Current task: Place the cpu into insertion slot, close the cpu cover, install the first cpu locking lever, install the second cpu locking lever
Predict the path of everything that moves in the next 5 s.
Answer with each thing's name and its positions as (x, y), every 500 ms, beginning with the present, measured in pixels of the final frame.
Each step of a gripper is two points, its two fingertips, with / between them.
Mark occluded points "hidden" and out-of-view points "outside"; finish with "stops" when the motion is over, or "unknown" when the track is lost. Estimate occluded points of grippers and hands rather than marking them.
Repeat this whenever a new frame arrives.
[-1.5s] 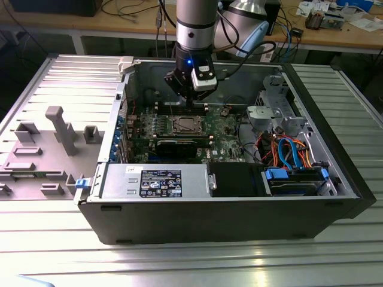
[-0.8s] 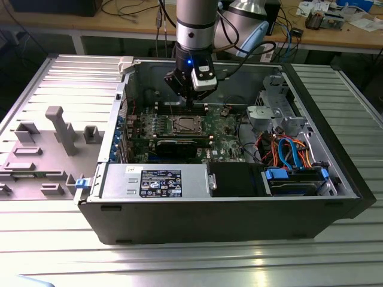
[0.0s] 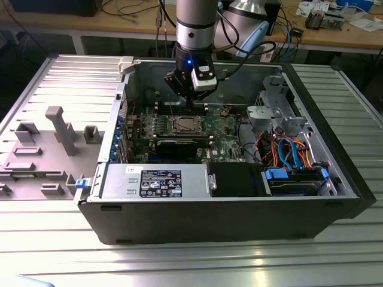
gripper: (190, 108)/(189, 108) (190, 108)/(189, 108) (189, 108)/(189, 108) (189, 108)/(189, 108) (189, 108)/(188, 108) (188, 108)/(188, 108) (187, 108)/(187, 108) (184, 108)/(183, 108) (179, 108)/(178, 108) (174, 108)/(174, 108) (170, 107)/(170, 107)

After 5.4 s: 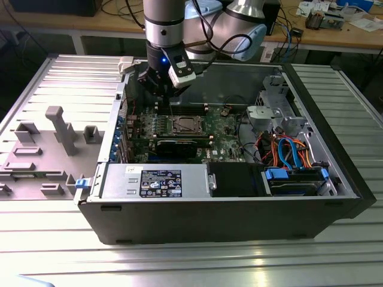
metal cpu locking lever: (171, 109) (171, 109) (171, 109) (171, 109) (172, 109) (172, 109) (173, 109) (177, 109) (180, 110) (184, 111) (184, 111)
gripper: (166, 107)/(166, 107) (166, 107)/(165, 107) (165, 106)/(164, 106) (165, 106)/(164, 106) (164, 102)/(164, 102) (166, 101)/(165, 101) (170, 101)/(170, 101) (175, 101)/(175, 101) stops

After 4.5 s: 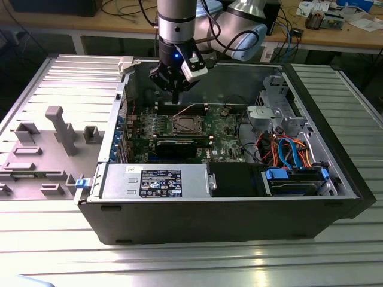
gripper: (176, 102)/(175, 102) (176, 102)/(175, 102) (176, 102)/(176, 102) (177, 103)/(177, 103) (179, 105)/(179, 105) (181, 106)/(181, 106) (182, 107)/(182, 107) (183, 107)/(182, 107) (183, 108)/(183, 108) stops

